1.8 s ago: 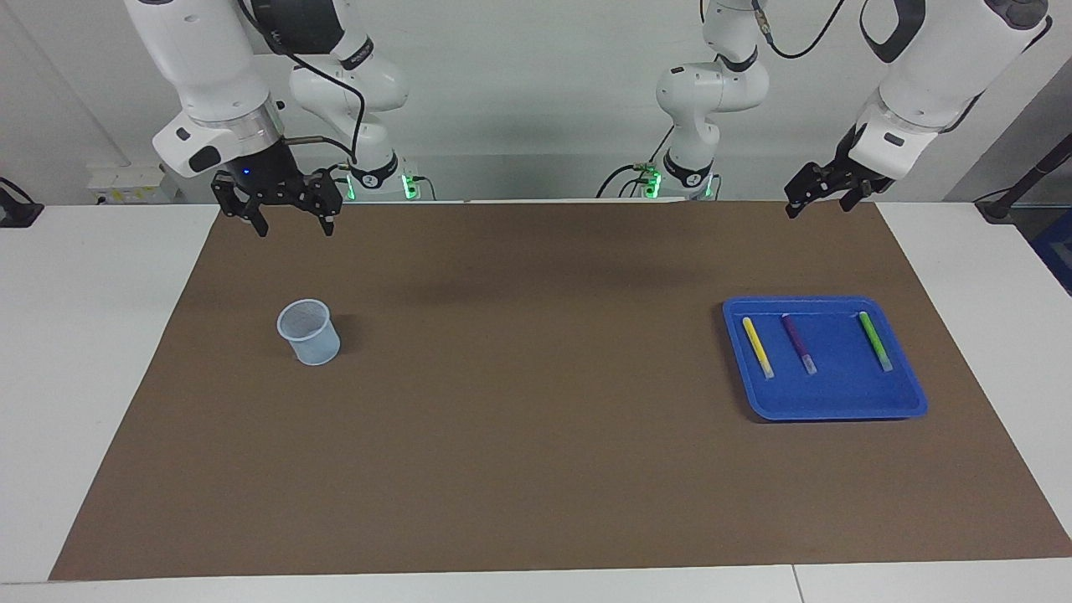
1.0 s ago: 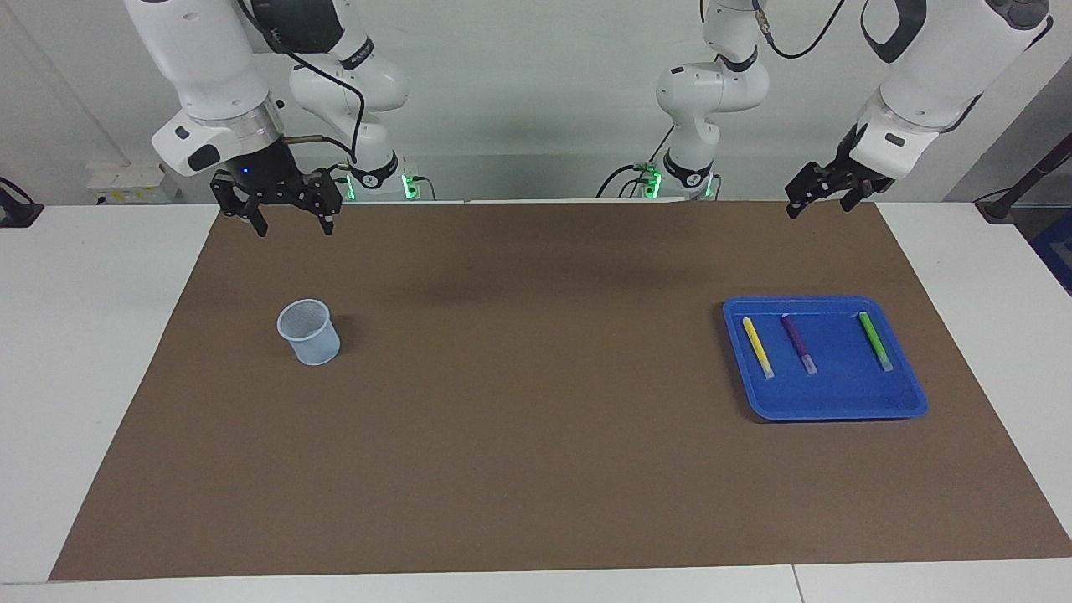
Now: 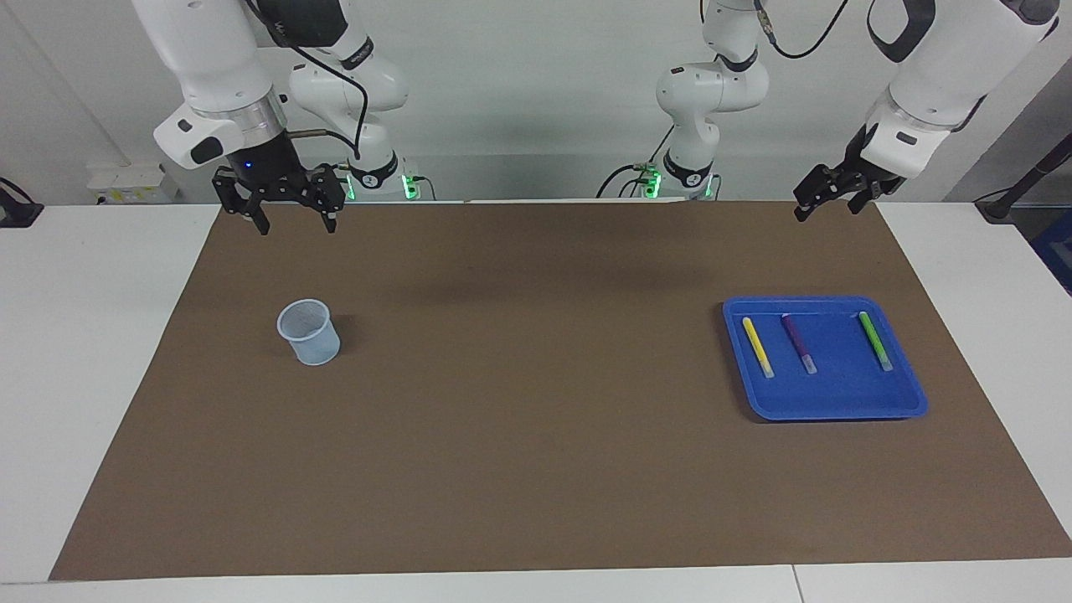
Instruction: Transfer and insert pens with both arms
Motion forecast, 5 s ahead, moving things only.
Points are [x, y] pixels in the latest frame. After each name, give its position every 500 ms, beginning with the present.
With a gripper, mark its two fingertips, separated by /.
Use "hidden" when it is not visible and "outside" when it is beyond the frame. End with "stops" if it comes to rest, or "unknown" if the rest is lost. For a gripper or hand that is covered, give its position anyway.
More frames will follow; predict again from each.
robot's left gripper: [803, 216]/[852, 208] [792, 247]/[837, 238] [776, 282]/[820, 273] [767, 321]/[808, 312] [745, 345]/[785, 337] [740, 352]/[780, 344] [752, 353]/[790, 344] [752, 365]/[776, 359] [762, 363]/[765, 362] [757, 364]/[769, 361] [749, 363]/[787, 354]
robot's right gripper: [268, 231]/[330, 229] [265, 227]/[328, 226] [263, 216]/[326, 214] [292, 236]/[351, 229] [361, 261]/[408, 260] [412, 276]/[454, 280] [433, 276]/[475, 279] stops

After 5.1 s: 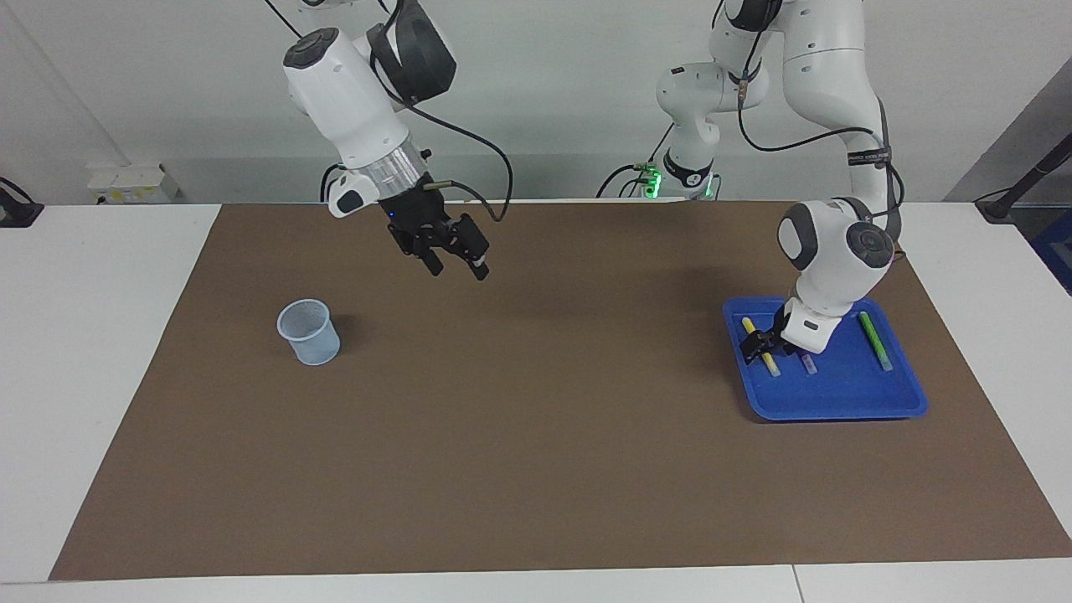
yellow pen: [760, 347] [762, 347] [758, 347] [769, 340] [767, 335] [751, 311] [708, 288] [687, 271] [683, 265] stops
robot's left gripper: [749, 363]/[787, 354] [754, 363]/[778, 357] [762, 361]/[768, 359] [768, 355]/[774, 353] [776, 349]/[781, 345] [767, 324]/[767, 318] [725, 295]/[723, 289] [700, 279]/[698, 272] stops
robot's right gripper: [441, 273]/[482, 277] [440, 273]/[482, 277] [441, 273]/[483, 276] [453, 273]/[491, 275] [493, 279]/[526, 282] [533, 279]/[564, 285] [569, 274]/[607, 269] [607, 253]/[647, 239] [632, 251]/[667, 238] [644, 265]/[671, 256] [654, 259]/[679, 250]

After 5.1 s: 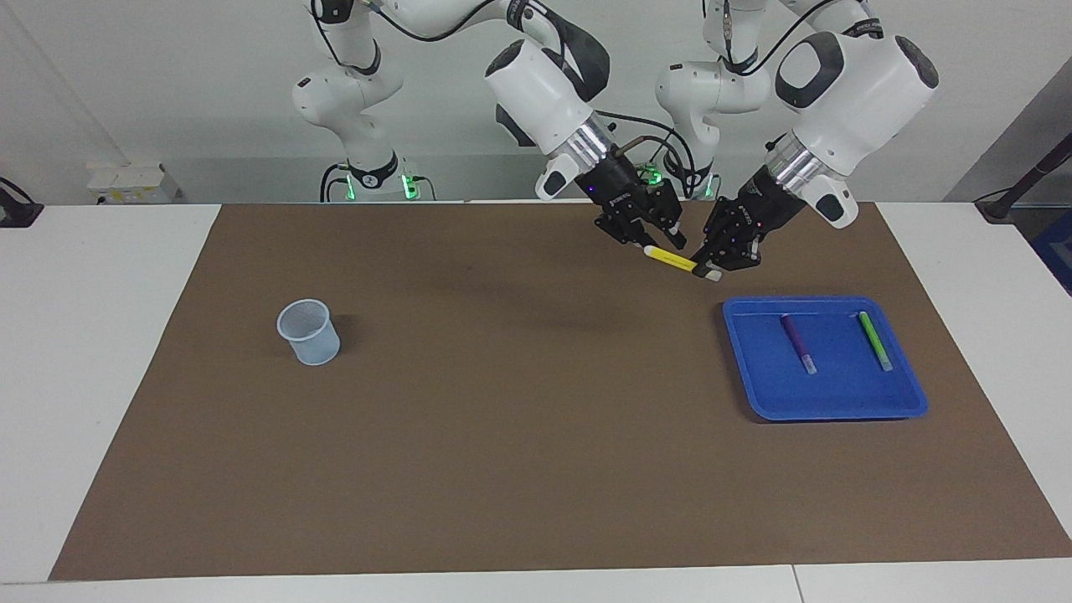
yellow pen: [682, 263] [682, 263] [681, 262] [680, 261] [680, 263] [678, 263] [678, 263] [676, 265] [668, 275] [637, 288] [545, 301]
robot's left gripper: [699, 274]/[696, 267] [698, 273]/[696, 266] [697, 272]/[695, 265] [696, 272]/[693, 265] [695, 273]/[692, 266] [695, 273]/[692, 267] [695, 274]/[692, 267] [694, 274]/[692, 267] [699, 272]/[690, 250] [710, 275]/[695, 238] [719, 268]/[724, 243]
robot's right gripper: [659, 255]/[683, 246] [656, 258]/[680, 249] [661, 258]/[676, 252] [666, 255]/[675, 252] [664, 257]/[673, 253] [664, 257]/[673, 254] [664, 257]/[673, 254] [664, 257]/[672, 254] [652, 271]/[661, 268] [634, 281]/[643, 278] [537, 299]/[547, 297]

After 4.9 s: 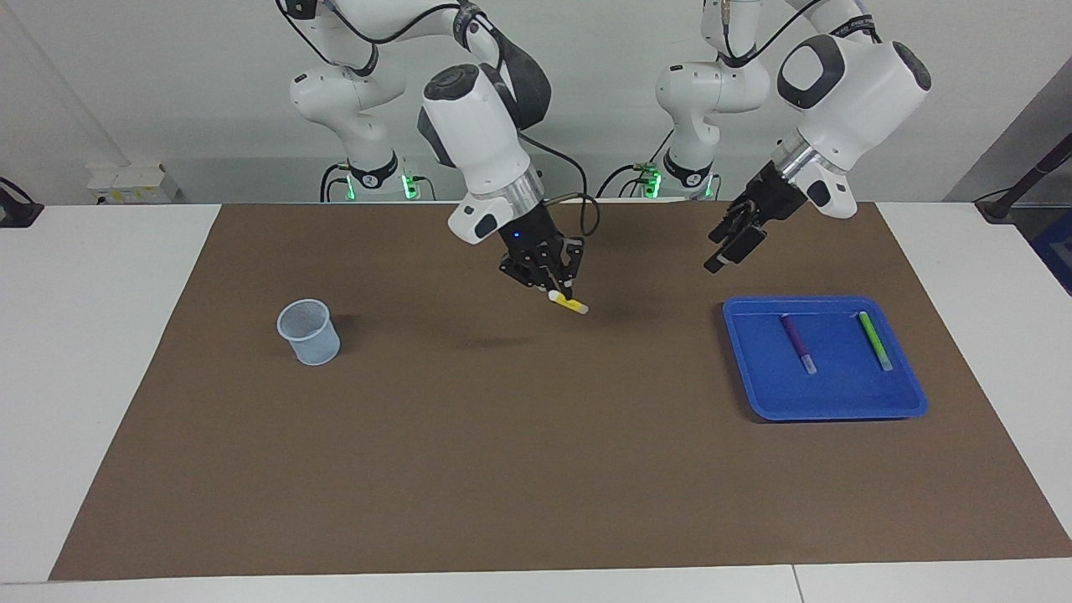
yellow pen: [568, 303] [421, 290] [326, 308] [306, 312] [295, 318] [296, 319] [313, 332] stops
robot's left gripper: [712, 269]/[715, 242] [742, 268]/[767, 255] [765, 294]/[802, 288] [787, 320]/[824, 314] [788, 345]/[825, 339] [793, 353]/[827, 348] [795, 359]/[819, 355] [795, 358]/[819, 355] [793, 357]/[817, 354] [794, 351]/[806, 350] [796, 348]/[802, 348]
robot's right gripper: [556, 300]/[566, 298] [413, 288]/[425, 285] [316, 308]/[328, 305] [297, 308]/[308, 305] [287, 317]/[297, 315] [286, 317]/[297, 315] [267, 316]/[318, 305] [291, 310]/[346, 295] [323, 306]/[378, 288] [431, 284]/[478, 272] [554, 275]/[591, 267]

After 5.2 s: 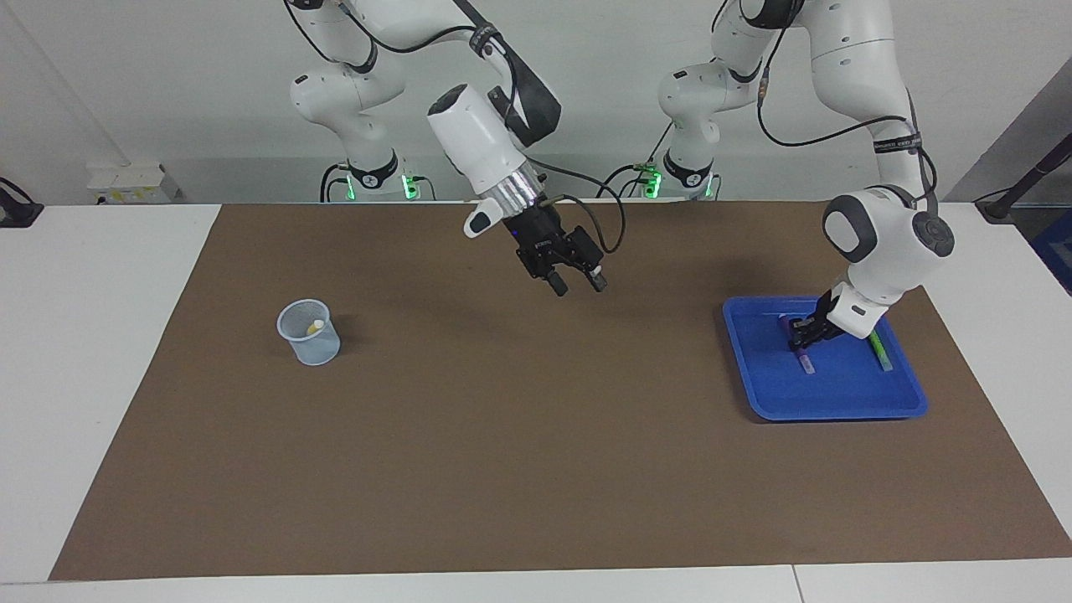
purple pen: [797, 343] [799, 338] [798, 329] [769, 306] [730, 277] [687, 260] [675, 256] stops
robot's left gripper: [795, 348]/[802, 348] [806, 346]/[813, 345] [799, 335]/[804, 331] [768, 313]/[769, 308] [739, 283]/[737, 277] [686, 265]/[685, 258] [675, 261]/[673, 254] stops
robot's right gripper: [566, 293]/[602, 288] [573, 292]/[606, 287] [573, 292]/[607, 286] [587, 284]/[622, 275] [590, 286]/[624, 277] [599, 281]/[634, 271] [624, 264]/[660, 254] [637, 256]/[671, 246] [647, 257]/[667, 251] [645, 259]/[665, 253] [654, 257]/[661, 255]

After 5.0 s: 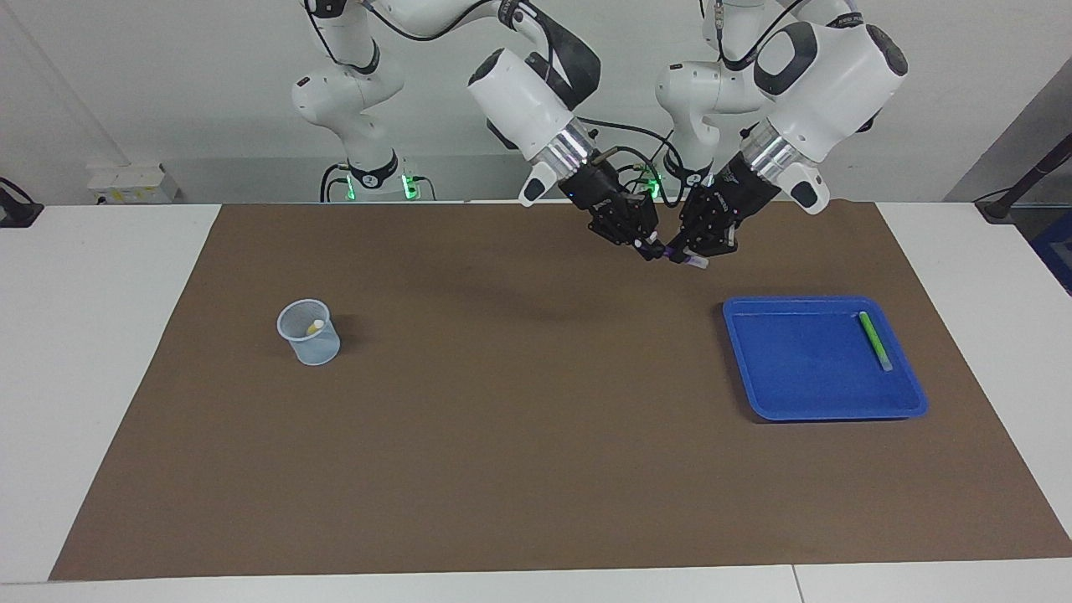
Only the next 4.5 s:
purple pen: [672, 253] [672, 253] [638, 279] [521, 300] [379, 306] [301, 309] [294, 326] [302, 334] stops
robot's left gripper: [675, 260]/[673, 253] [676, 261]/[673, 252] [693, 268]/[675, 229] [725, 257]/[732, 234] [776, 247]/[803, 235] [798, 273]/[836, 268] [809, 297]/[849, 295] [826, 324]/[867, 324] [833, 331]/[874, 331] [835, 337]/[875, 337]
robot's right gripper: [654, 257]/[661, 255] [654, 258]/[661, 255] [632, 278]/[640, 276] [522, 318]/[531, 317] [358, 306]/[368, 303] [280, 308]/[290, 305] [285, 322]/[296, 319] [298, 338]/[308, 335] [287, 342]/[325, 330] [278, 340]/[331, 325]

